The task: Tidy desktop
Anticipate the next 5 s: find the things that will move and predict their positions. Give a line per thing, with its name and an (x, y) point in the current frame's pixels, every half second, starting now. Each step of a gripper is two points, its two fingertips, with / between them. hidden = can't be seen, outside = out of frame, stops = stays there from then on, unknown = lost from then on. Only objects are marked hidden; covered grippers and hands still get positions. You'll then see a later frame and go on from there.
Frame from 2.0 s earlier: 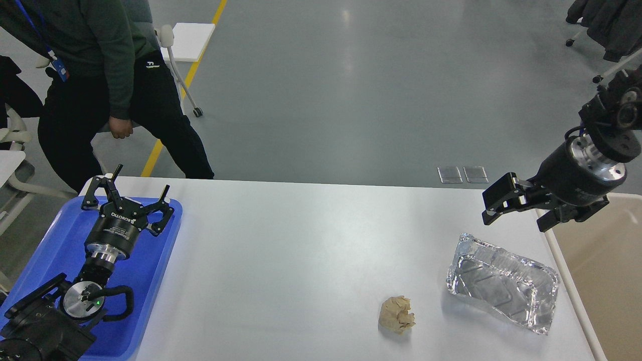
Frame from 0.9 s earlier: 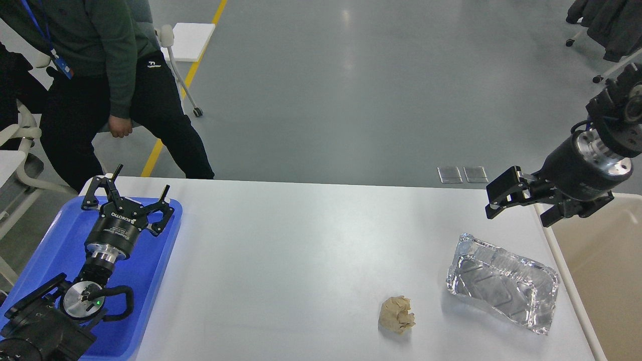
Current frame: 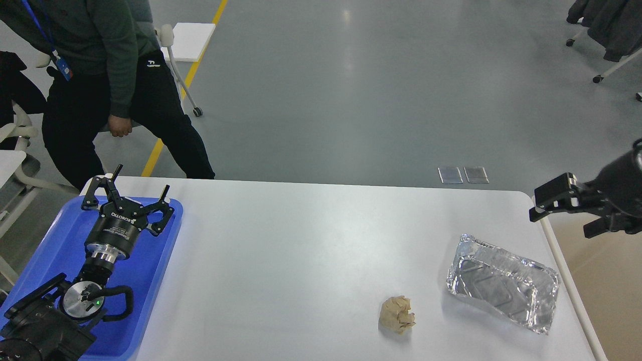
aluminum foil tray: (503, 283) (503, 283) (503, 283) (503, 283) (506, 285) (513, 289) (520, 289) (536, 266) (544, 240) (535, 193) (535, 180)
robot's right gripper: (534, 214)/(583, 229) (594, 259)/outside (552, 279)/(597, 299) (531, 285)/(571, 304) (520, 286)/(559, 303) (545, 303)/(550, 305) (546, 301)/(546, 301) (572, 275)/(572, 275) (576, 239)/(576, 239) (571, 195)/(571, 195) (571, 180)/(571, 180)

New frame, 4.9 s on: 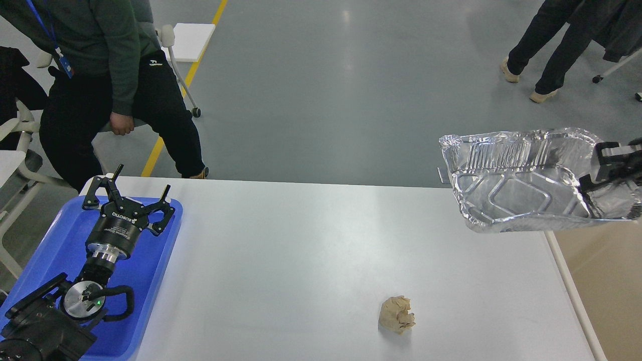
aluminum foil tray: (537, 180) (552, 173) (593, 161) (618, 183) (621, 224) (623, 264) (615, 278) hidden hidden hidden hidden
robot's right gripper: (573, 181)/(573, 181) (566, 180)/(566, 180) (626, 173)/(626, 173) outside outside outside outside outside outside outside (567, 139)/(615, 156)

